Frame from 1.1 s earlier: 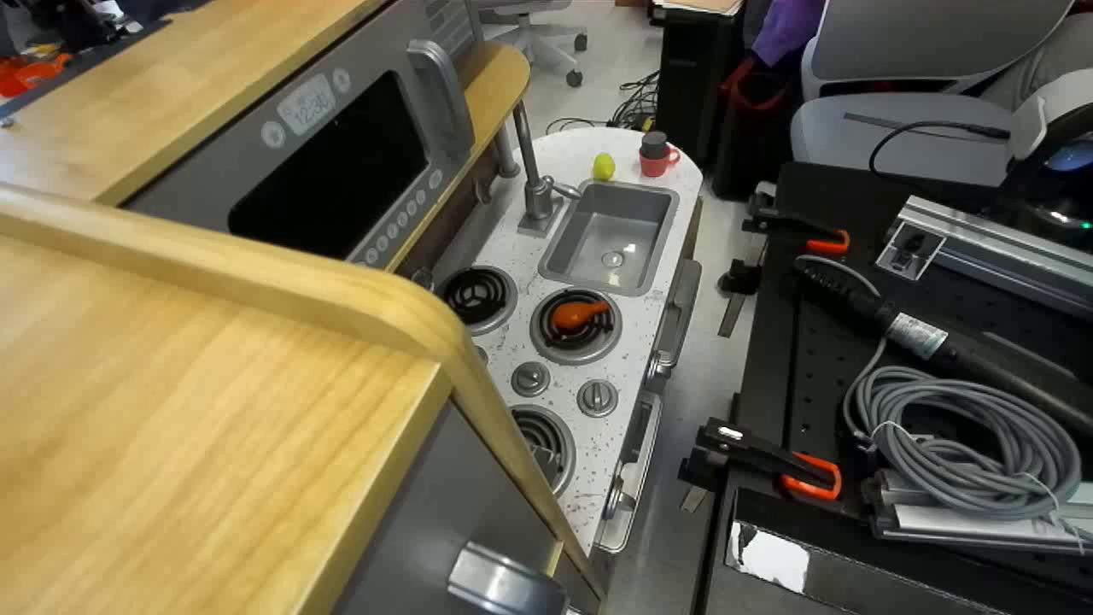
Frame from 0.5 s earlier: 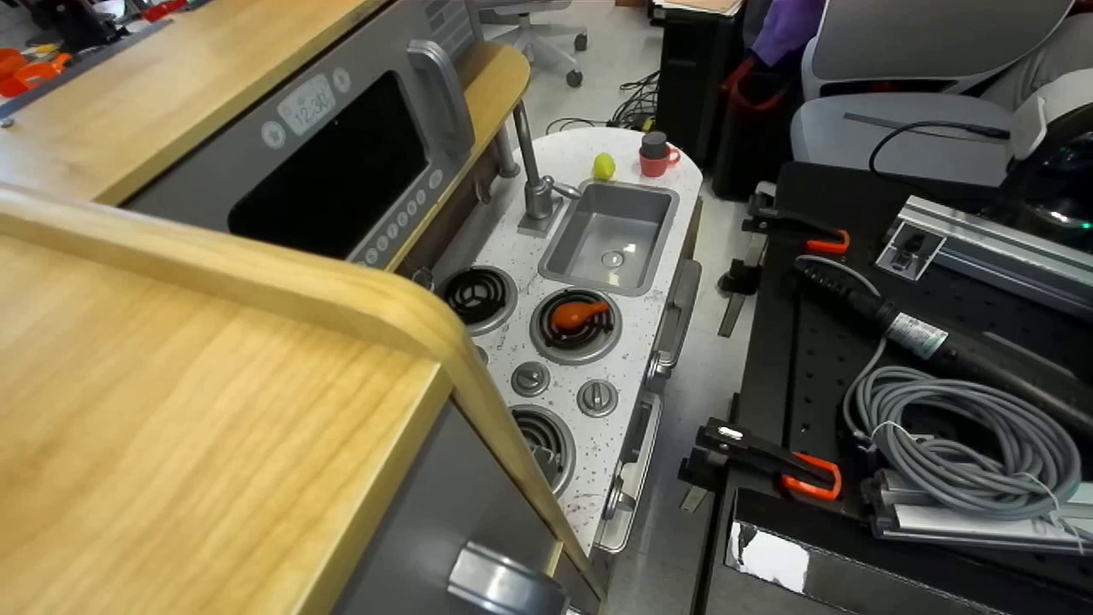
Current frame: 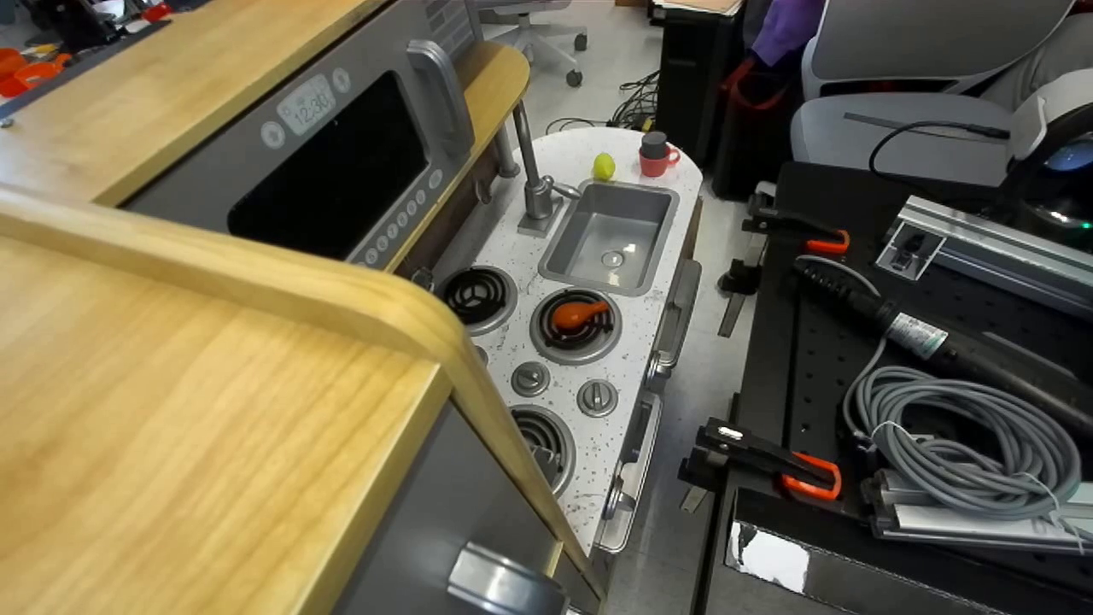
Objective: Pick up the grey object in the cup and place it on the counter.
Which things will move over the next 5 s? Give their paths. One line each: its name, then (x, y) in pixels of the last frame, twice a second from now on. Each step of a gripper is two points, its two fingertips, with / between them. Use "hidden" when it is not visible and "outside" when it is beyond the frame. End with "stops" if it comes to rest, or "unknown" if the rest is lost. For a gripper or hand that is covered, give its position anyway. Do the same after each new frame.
gripper: outside outside outside outside/(731, 20) (803, 51)/(753, 88) (787, 91)/(741, 126) (725, 84)/(686, 117) (688, 112)/(652, 137) (669, 122)/(638, 147) (664, 147)/(639, 173) (657, 141)/(639, 163)

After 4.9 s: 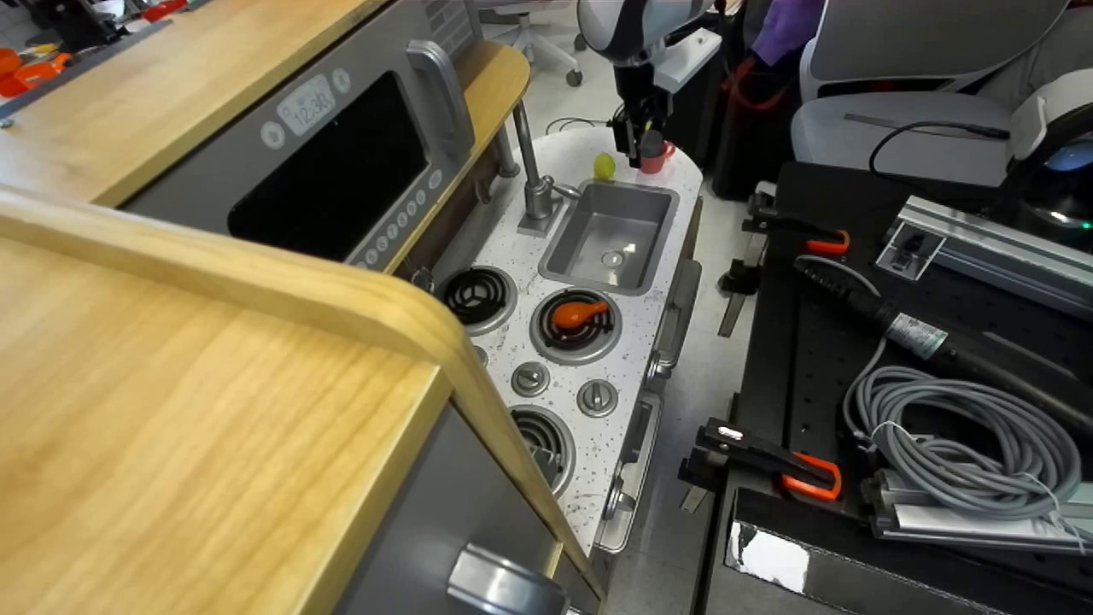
grey cylindrical shaker: (652, 149) (647, 151) (644, 144) (657, 114) (664, 107) (660, 120) (648, 131) (644, 136) stops
gripper: (658, 141)/(638, 165) (650, 140)/(640, 154) (651, 135)/(641, 148) (663, 95)/(652, 108) (680, 94)/(666, 106) (668, 110)/(653, 122) (656, 130)/(641, 141) (659, 131)/(632, 148) (657, 103)/(622, 126) (656, 66)/(622, 94) (649, 31)/(625, 65)

